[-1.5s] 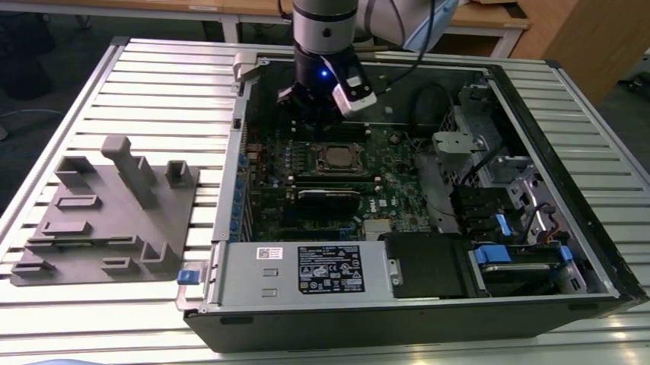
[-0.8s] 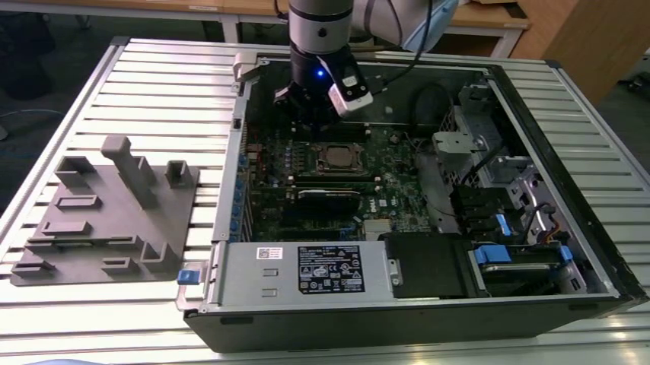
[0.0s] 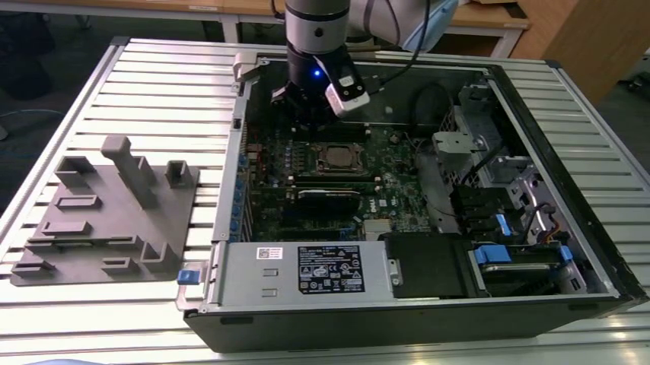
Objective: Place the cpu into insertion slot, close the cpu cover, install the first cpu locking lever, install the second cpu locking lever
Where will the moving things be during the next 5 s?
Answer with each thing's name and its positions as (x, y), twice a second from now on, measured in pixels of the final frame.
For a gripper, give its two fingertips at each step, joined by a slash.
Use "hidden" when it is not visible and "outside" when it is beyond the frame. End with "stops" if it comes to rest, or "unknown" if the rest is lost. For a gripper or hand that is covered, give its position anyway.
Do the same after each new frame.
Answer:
gripper: (313, 138)/(313, 138) (313, 138)/(313, 138) (313, 138)/(313, 138) (310, 138)/(310, 138) (308, 138)/(307, 138) (307, 138)/(307, 138) (307, 136)/(306, 136) (305, 135)/(305, 135) (302, 134)/(302, 134) stops

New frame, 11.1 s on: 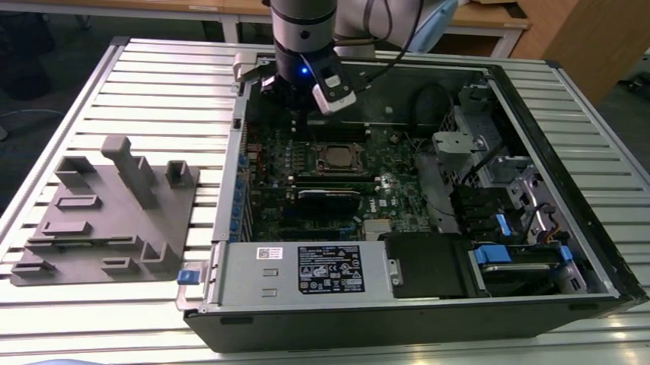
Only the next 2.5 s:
metal CPU locking lever: (311, 131) (314, 130) (319, 129) (333, 135) stops
gripper: (304, 121)/(304, 121) (310, 121)/(310, 121) (316, 121)/(316, 121) (321, 121)/(321, 121) stops

